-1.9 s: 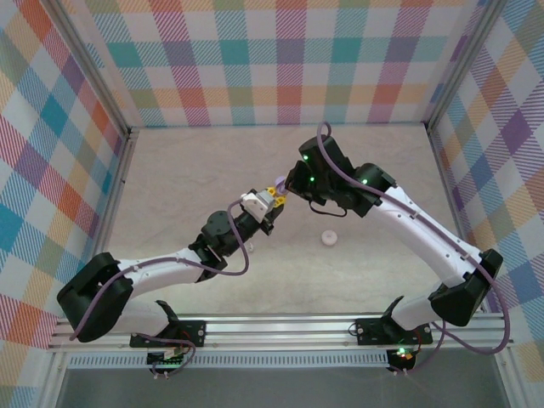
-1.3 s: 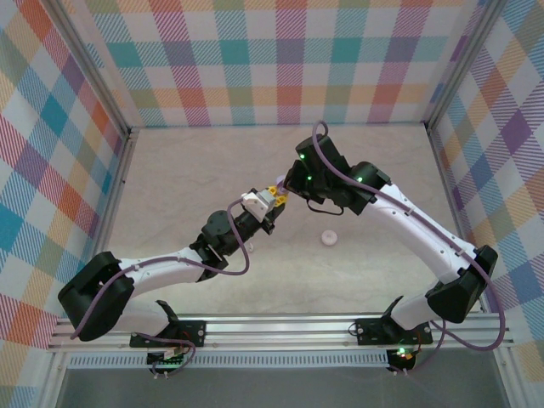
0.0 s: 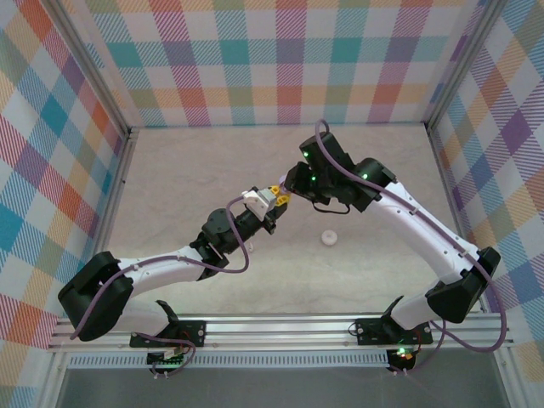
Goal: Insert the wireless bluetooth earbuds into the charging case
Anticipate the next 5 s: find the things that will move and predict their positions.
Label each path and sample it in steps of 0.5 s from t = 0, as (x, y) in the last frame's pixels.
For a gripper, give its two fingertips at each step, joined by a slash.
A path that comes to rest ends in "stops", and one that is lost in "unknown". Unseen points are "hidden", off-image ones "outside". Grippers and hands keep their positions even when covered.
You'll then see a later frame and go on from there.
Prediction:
purple charging case: (286, 184) (288, 187) (280, 197) (281, 197) (281, 197) (281, 197) (281, 197) (284, 197) (284, 196) (280, 196) (277, 191)
robot's left gripper: (285, 191)/(288, 194) (285, 192)/(287, 195) (276, 202)/(277, 205) (279, 208)/(280, 211) (278, 204)/(279, 208) (276, 199)/(277, 202) (279, 201)/(280, 204) (283, 200)/(283, 202) (283, 199)/(283, 201) (276, 193)/(283, 203) (237, 195)/(263, 203)
robot's right gripper: (289, 183)/(297, 187) (283, 166)/(299, 168) (293, 170)/(301, 171) (281, 186)/(282, 186) (280, 188)/(281, 188) (289, 193)/(297, 193) (285, 200)/(290, 199) (287, 201)/(290, 200) (285, 201)/(287, 201) (283, 201)/(285, 201) (282, 191)/(285, 192)

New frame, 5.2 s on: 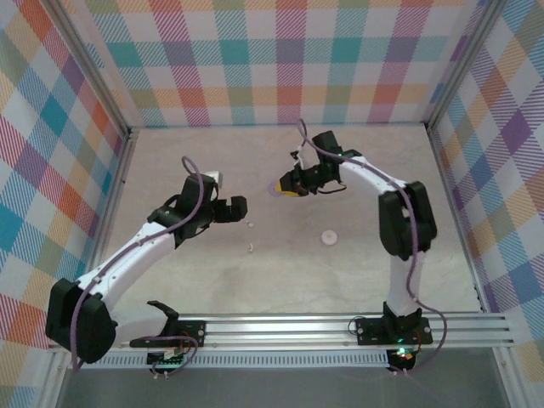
purple charging case: (276, 189) (279, 199) (286, 196) stops
white charging case: (329, 238) (329, 238) (329, 238) (329, 238) (329, 238) (327, 236) (314, 223) (304, 204) (300, 197) (295, 200) (287, 208)
robot's left gripper: (212, 206)/(241, 205) (212, 215)/(242, 213) (225, 215)/(248, 216) (251, 220)/(272, 224) (260, 226)/(280, 230) (258, 225)/(279, 229) (250, 212)/(267, 214) (284, 206)/(298, 210) (295, 199)/(306, 201) (303, 196)/(303, 196) (286, 198)/(288, 200)
robot's right gripper: (277, 191)/(280, 193) (281, 198)/(284, 200) (290, 192)/(300, 195) (324, 224)/(339, 226) (320, 238)/(336, 236) (321, 240)/(334, 238) (307, 218)/(320, 218) (297, 198)/(307, 207) (294, 189)/(302, 199) (293, 186)/(302, 198) (304, 169)/(311, 172)

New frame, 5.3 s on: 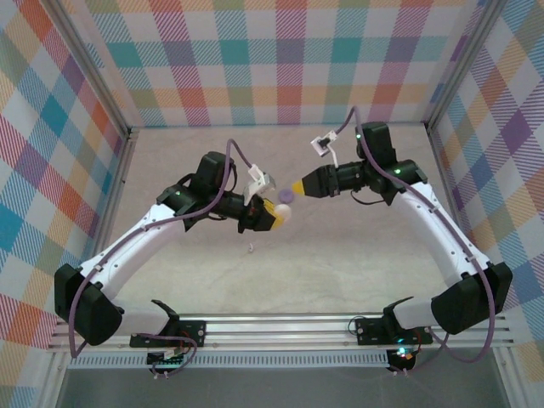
white charging case: (282, 213) (283, 213) (282, 211) (280, 203) (279, 193) (278, 184) (277, 184) (274, 199) (286, 201) stops
robot's left gripper: (281, 218)/(281, 221) (282, 223)/(282, 226) (283, 217)/(284, 219) (278, 206)/(284, 213) (269, 197)/(277, 198) (275, 190)/(279, 190) (277, 190)/(277, 190) (269, 206)/(272, 208) (279, 205)/(282, 208) (283, 201)/(285, 205) (272, 195)/(290, 217)
robot's right gripper: (293, 189)/(295, 188) (286, 211)/(290, 208) (285, 212)/(287, 210) (282, 204)/(282, 203) (284, 190)/(285, 190) (283, 185)/(284, 186) (281, 183)/(285, 186) (287, 178)/(295, 185) (282, 194)/(291, 204) (284, 196)/(287, 201) (278, 187)/(282, 191)

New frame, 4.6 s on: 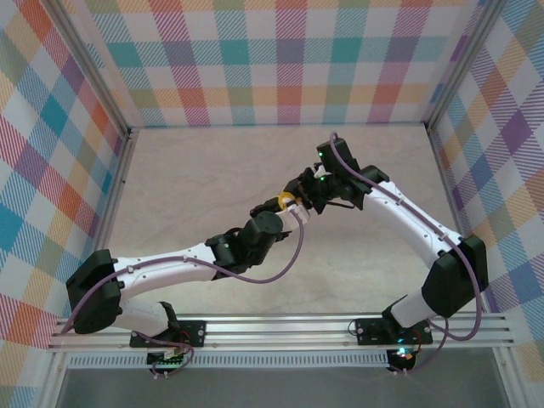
white charging case: (288, 201) (288, 199) (287, 197) (286, 198) (283, 193) (280, 190) (275, 183) (273, 183) (276, 191) (277, 203) (275, 211)
robot's left gripper: (282, 201)/(284, 204) (264, 193)/(284, 216) (263, 198)/(272, 211) (280, 200)/(283, 210) (288, 202)/(288, 206) (287, 198)/(287, 199) (276, 190)/(277, 192) (272, 191)/(277, 199) (264, 192)/(267, 202) (278, 200)/(279, 209) (278, 204)/(279, 209)
robot's right gripper: (283, 196)/(286, 201) (277, 179)/(281, 182) (282, 192)/(285, 190) (280, 198)/(281, 195) (278, 195)/(279, 193) (273, 190)/(277, 186) (279, 183)/(281, 183) (279, 186)/(279, 186) (285, 186)/(285, 185) (283, 199)/(284, 198) (283, 198)/(283, 196)

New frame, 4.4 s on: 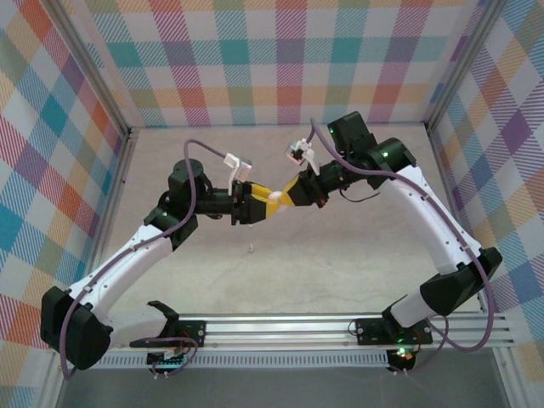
white charging case: (277, 201) (275, 210) (274, 218) (269, 225) (263, 222) (260, 219) (261, 218) (254, 218) (235, 219) (227, 221) (226, 223)
robot's left gripper: (276, 199)/(278, 207) (278, 203)/(279, 209) (278, 206)/(278, 210) (268, 226)/(269, 231) (263, 224)/(264, 229) (261, 222)/(262, 227) (260, 224)/(262, 229) (256, 224)/(257, 228) (235, 225)/(238, 229) (226, 227)/(230, 230) (225, 229)/(229, 232)
robot's right gripper: (283, 199)/(283, 198) (283, 198)/(283, 196) (281, 201)/(283, 194) (281, 190)/(287, 184) (269, 226)/(273, 215) (261, 222)/(266, 210) (263, 205)/(269, 196) (263, 196)/(271, 189) (276, 184)/(286, 182) (249, 228)/(259, 229) (242, 244)/(252, 241)

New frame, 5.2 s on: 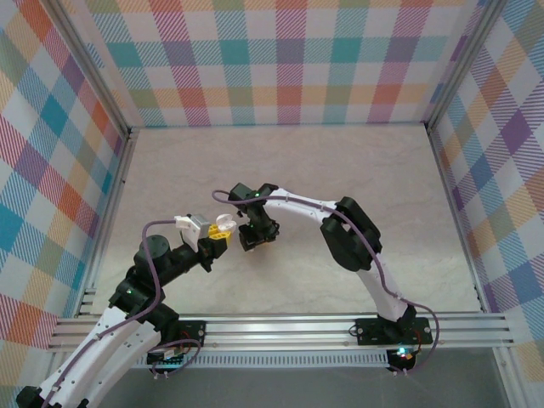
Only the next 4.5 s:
white charging case: (226, 224) (226, 224) (226, 224) (226, 224) (226, 224) (228, 224) (240, 225) (252, 225) (250, 216) (249, 207)
white earbud: (252, 248) (260, 244) (269, 240) (274, 237) (272, 235) (274, 235) (277, 216) (280, 195) (268, 197) (257, 199)
robot's left gripper: (225, 229)/(229, 232) (226, 229)/(229, 232) (226, 229)/(229, 232) (226, 230)/(230, 233) (226, 230)/(230, 233) (228, 231)/(231, 234) (236, 228)/(239, 232) (250, 230)/(252, 235) (253, 220)/(255, 225) (250, 213)/(251, 218)
robot's right gripper: (250, 248)/(262, 243) (268, 241)/(280, 235) (266, 230)/(278, 228) (268, 234)/(278, 234) (270, 233)/(278, 232) (272, 234)/(276, 233) (280, 214)/(281, 214) (282, 197)/(283, 197) (269, 198)/(269, 198) (259, 203)/(259, 203)

